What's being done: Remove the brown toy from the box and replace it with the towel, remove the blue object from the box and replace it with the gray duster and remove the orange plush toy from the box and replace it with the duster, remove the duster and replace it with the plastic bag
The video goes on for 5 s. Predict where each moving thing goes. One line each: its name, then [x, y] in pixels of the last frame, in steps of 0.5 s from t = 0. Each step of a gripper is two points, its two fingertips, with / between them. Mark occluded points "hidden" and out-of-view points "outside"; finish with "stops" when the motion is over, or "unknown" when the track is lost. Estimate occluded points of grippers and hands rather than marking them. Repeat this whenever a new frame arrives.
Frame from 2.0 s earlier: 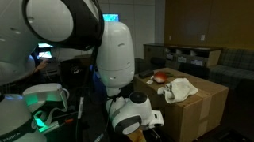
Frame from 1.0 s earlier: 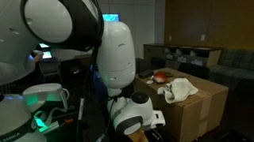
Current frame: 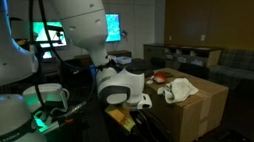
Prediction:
brown toy: [137, 139] [136, 107] [146, 80] [158, 68] [166, 72] [174, 77] [180, 78] stops
gripper: [132, 131]/[125, 124] [140, 108]/[132, 102] [152, 81]/[144, 79] [161, 68]/[152, 68] [169, 73]/[161, 72] [179, 76]/[171, 75] [186, 79]/[176, 78] [189, 76]/[176, 74] [180, 70]/[168, 68] [167, 75]/[156, 71] [164, 76]/[154, 73]

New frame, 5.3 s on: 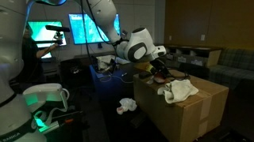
orange plush toy: [160, 77] [160, 78] [158, 77] [154, 77] [146, 87] [136, 108] [136, 121] [139, 128] [147, 134] [150, 136] [149, 136]
gripper: [165, 78]/[155, 74] [163, 80]/[156, 78] [158, 79]/[156, 78] [154, 77]/[152, 76] [148, 86]/[146, 84] [135, 110]/[133, 107] [135, 122]/[133, 120] [139, 128]/[137, 126] [150, 136]/[144, 129] [154, 132]/[145, 120] [145, 120]/[137, 110]

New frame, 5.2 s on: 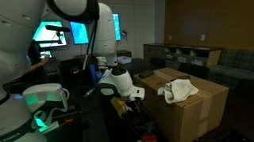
dark gray duster: [139, 120] [139, 120] [139, 120] [139, 120] [138, 120] [137, 120] [135, 114] [132, 106] [137, 90] [142, 77] [147, 73]
gripper: [141, 118]/[133, 109] [135, 123]/[128, 114] [136, 124]/[128, 115] [137, 123]/[128, 115] [137, 122]/[132, 117] [136, 121]/[131, 117] [132, 118]/[126, 114] [130, 109]/[124, 105] [134, 94]/[128, 90] [144, 79]/[137, 76] [148, 74]/[141, 72]

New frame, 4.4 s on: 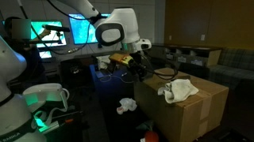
dark gray duster: [141, 77] [146, 73] [152, 74] [158, 78] [161, 80] stops
gripper: [142, 81]/[135, 78] [148, 74]/[141, 72] [153, 77]/[146, 75] [159, 82]/[152, 80] [162, 83]/[155, 81] [164, 81]/[153, 77] [162, 72]/[151, 70] [152, 70]/[143, 68] [146, 71]/[137, 69] [144, 74]/[135, 71] [145, 74]/[136, 72]

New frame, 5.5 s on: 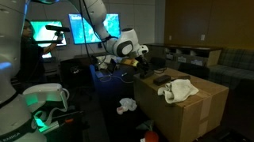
dark gray duster: [146, 74] [146, 74] [146, 74] [146, 74] [146, 74] [142, 72] [136, 85] [130, 100] [128, 114] [127, 120] [128, 122]
gripper: [146, 73]/[137, 71] [147, 73]/[138, 71] [149, 75]/[139, 73] [149, 76]/[140, 74] [147, 77]/[141, 76] [144, 75]/[138, 73] [138, 78]/[131, 76] [130, 99]/[122, 95] [129, 119]/[122, 114] [125, 123]/[118, 119] [125, 123]/[119, 118]

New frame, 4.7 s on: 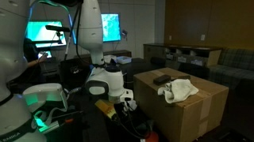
dark gray duster: [126, 121] [129, 122] [131, 123] stops
gripper: [123, 123]/[117, 118] [127, 125]/[122, 120] [131, 125]/[126, 120] [133, 123]/[126, 118] [135, 118]/[127, 112] [132, 106]/[124, 101] [126, 101]/[118, 96] [123, 100]/[116, 95] [125, 103]/[118, 97] [128, 108]/[121, 103] [129, 110]/[123, 105]

